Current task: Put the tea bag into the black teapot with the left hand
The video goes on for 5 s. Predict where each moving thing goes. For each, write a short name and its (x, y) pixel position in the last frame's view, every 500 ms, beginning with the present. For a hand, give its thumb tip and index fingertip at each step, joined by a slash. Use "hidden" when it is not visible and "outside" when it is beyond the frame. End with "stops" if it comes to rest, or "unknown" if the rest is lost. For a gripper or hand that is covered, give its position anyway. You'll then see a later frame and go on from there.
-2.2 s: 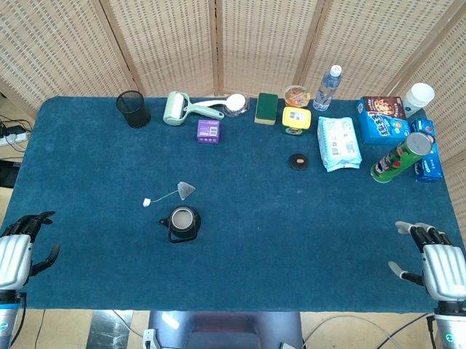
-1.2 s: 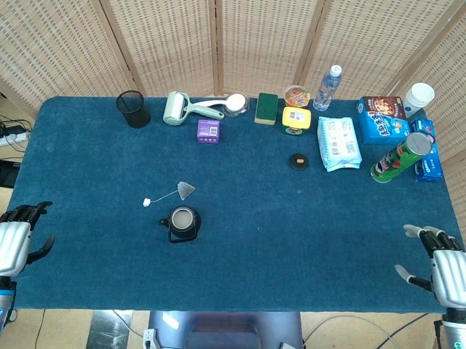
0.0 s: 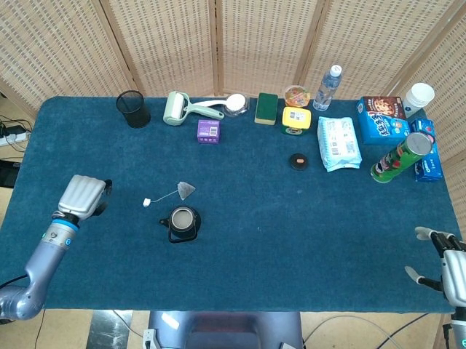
left robot hand: (106, 204)/(110, 185) (130, 201)/(135, 182) (144, 203)/(147, 188) (144, 203)/(147, 191) (144, 204)/(147, 193) (145, 204)/(147, 195) (149, 204)/(151, 197) (154, 204)/(156, 197) (155, 203)/(157, 196) (157, 202)/(159, 196) (159, 201)/(161, 196)
right robot hand: (406, 267)/(416, 229) (408, 268)/(419, 230) (415, 273)/(428, 234) (417, 274)/(430, 235) (418, 274)/(432, 236) (420, 275)/(434, 237) (422, 276)/(437, 239) (424, 277)/(440, 240) (426, 279)/(442, 242) (428, 279)/(443, 242) (430, 281)/(446, 244)

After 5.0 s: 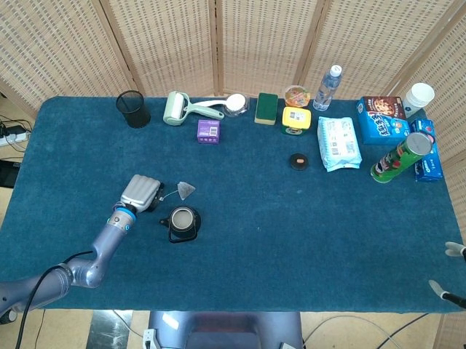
pyramid tea bag with string and tag: (185, 190) (185, 190) (185, 190) (168, 201) (190, 198) (191, 213) (189, 213) (182, 218) stops
left robot hand: (159, 201)/(161, 196) (160, 197)/(162, 194) (163, 189)/(165, 185) (165, 184)/(167, 180) (173, 190)/(175, 187) (175, 196)/(177, 192) (175, 200)/(176, 196) (170, 201)/(172, 197) (167, 200)/(169, 197) (167, 210)/(168, 207) (157, 226)/(159, 222)

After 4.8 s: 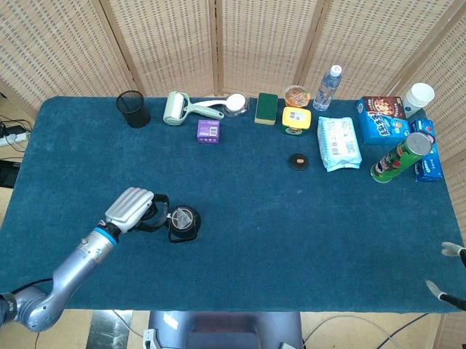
left robot hand: (166, 217)/(168, 214) (149, 230)/(154, 221) (136, 232)/(150, 205) (141, 235)/(160, 212) (155, 236)/(177, 216) (163, 237)/(183, 217) (162, 234)/(183, 213) (161, 233)/(182, 211) (163, 234)/(183, 215) stops
right robot hand: (426, 281)/(442, 244) (420, 278)/(434, 240) (418, 277)/(431, 239) (419, 280)/(434, 241) (426, 283)/(442, 245) (430, 284)/(446, 246) (430, 283)/(447, 246) (429, 283)/(446, 246) (431, 284)/(447, 247) (433, 284)/(450, 248) (433, 284)/(451, 248)

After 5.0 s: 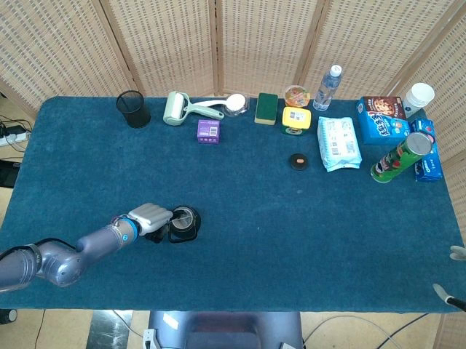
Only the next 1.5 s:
left robot hand: (165, 232)/(182, 215) (161, 228)/(179, 208) (123, 218)/(139, 187) (90, 219)/(96, 179)
right robot hand: (433, 284)/(451, 248) (431, 283)/(447, 245) (420, 273)/(433, 235) (410, 267)/(422, 228)

